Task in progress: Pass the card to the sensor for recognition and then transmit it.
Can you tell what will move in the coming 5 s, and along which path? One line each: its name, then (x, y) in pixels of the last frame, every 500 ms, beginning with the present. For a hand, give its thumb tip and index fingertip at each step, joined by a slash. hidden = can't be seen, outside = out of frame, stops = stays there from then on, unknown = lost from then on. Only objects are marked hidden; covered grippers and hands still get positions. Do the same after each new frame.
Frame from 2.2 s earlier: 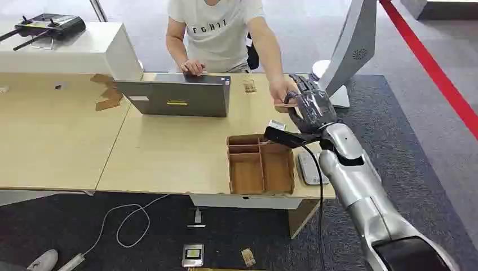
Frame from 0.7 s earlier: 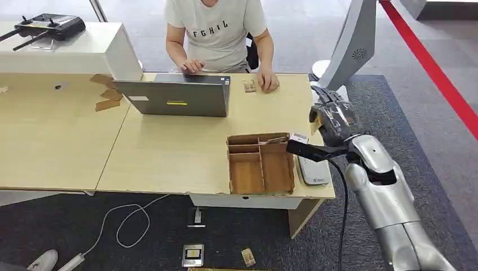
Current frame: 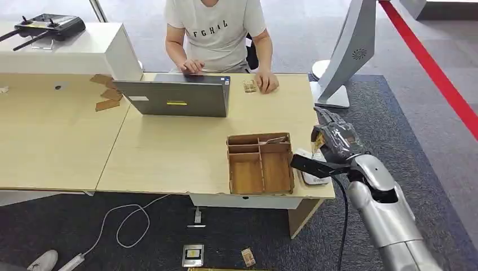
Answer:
yellow-brown card: (318, 142) (323, 148) (319, 138) (315, 149) (316, 160) (318, 163) (310, 153) (307, 134) (302, 115) (285, 99) (277, 96)
right robot hand: (318, 142)/(313, 139) (324, 147)/(318, 144) (320, 138)/(314, 135) (317, 149)/(311, 146) (318, 160)/(312, 157) (320, 163)/(314, 161) (312, 152)/(306, 150) (308, 133)/(302, 130) (304, 114)/(298, 111) (287, 99)/(281, 95) (279, 95)/(272, 92)
human hand on the right: (258, 85)/(263, 92) (258, 85)/(263, 92) (258, 85)/(263, 93) (258, 85)/(263, 93) (258, 85)/(263, 93) (258, 85)/(263, 93) (258, 85)/(263, 92) (259, 85)/(264, 92) (261, 84)/(267, 90) (267, 81)/(274, 86) (268, 87)/(275, 90)

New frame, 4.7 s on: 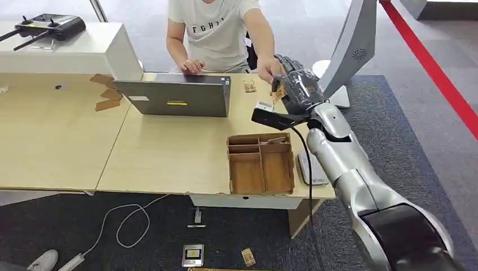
yellow-brown card: (279, 93) (276, 97) (264, 90) (254, 79) (250, 85) stops
right robot hand: (281, 93)/(274, 89) (277, 97)/(270, 94) (264, 105)/(259, 85) (266, 113)/(271, 71) (288, 108)/(293, 73) (296, 108)/(298, 70) (291, 126)/(287, 85) (285, 144)/(276, 100) (281, 157)/(265, 111) (278, 151)/(258, 110) (269, 156)/(250, 116)
human hand on the right: (269, 80)/(276, 85) (267, 91)/(274, 93) (259, 84)/(267, 86) (252, 73)/(259, 77) (241, 80)/(254, 87) (243, 85)/(250, 91) stops

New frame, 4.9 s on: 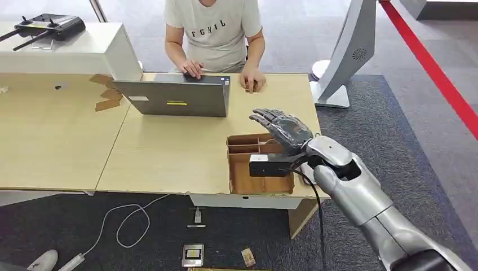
right robot hand: (269, 156)/(249, 117) (268, 153)/(252, 115) (268, 153)/(253, 118) (267, 147)/(253, 112) (264, 140)/(249, 104) (260, 139)/(245, 104) (260, 140)/(246, 106) (266, 141)/(252, 110) (270, 142)/(256, 112) (272, 141)/(258, 112) (274, 141)/(260, 112)
left robot hand: outside outside outside (127, 268)/(119, 255) (125, 255)/(117, 239) (122, 230)/(114, 213) (119, 218)/(111, 201) (114, 217)/(108, 199) (111, 217)/(104, 200) (108, 218)/(102, 201) (106, 219)/(99, 202)

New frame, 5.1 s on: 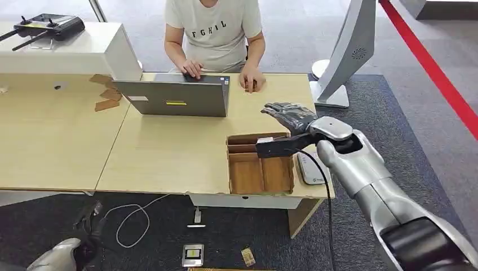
right robot hand: (275, 141)/(261, 112) (271, 141)/(255, 112) (270, 141)/(255, 112) (275, 144)/(261, 117) (277, 145)/(263, 119) (278, 145)/(265, 119) (278, 138)/(272, 127) (278, 137)/(274, 129) (277, 137)/(273, 130) (276, 138)/(272, 132) (273, 137)/(270, 133)

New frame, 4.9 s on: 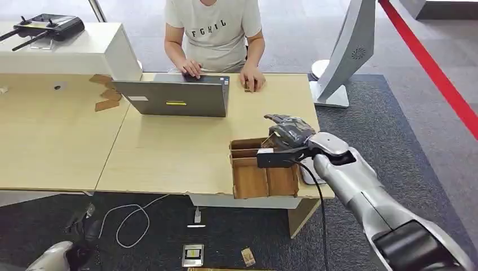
tan card: (269, 141) (271, 130) (274, 122) (277, 106) (280, 85) (280, 85) (276, 85) (265, 82) (255, 81) (251, 85) (251, 85)
right robot hand: (273, 140)/(270, 135) (274, 127)/(270, 124) (275, 117)/(271, 116) (280, 100)/(275, 98) (283, 78)/(277, 77) (281, 78)/(275, 77) (285, 82)/(280, 75) (295, 89)/(288, 65) (319, 97)/(316, 63) (396, 143)/(403, 122) outside
left robot hand: (98, 222)/(91, 204) (97, 223)/(90, 205) (98, 222)/(91, 205) (103, 219)/(96, 202) (111, 218)/(103, 199) (114, 223)/(106, 205) (115, 226)/(107, 209) (116, 226)/(109, 209) (117, 225)/(111, 208) (118, 226)/(112, 209) (118, 230)/(113, 213)
human hand on the right: (243, 85)/(252, 91) (243, 85)/(252, 91) (243, 84)/(252, 91) (249, 80)/(260, 88) (261, 78)/(275, 86) (270, 82)/(281, 87) (269, 80)/(279, 86) (261, 77)/(269, 81) (250, 75)/(260, 80) (242, 81)/(252, 89) (242, 85)/(248, 93)

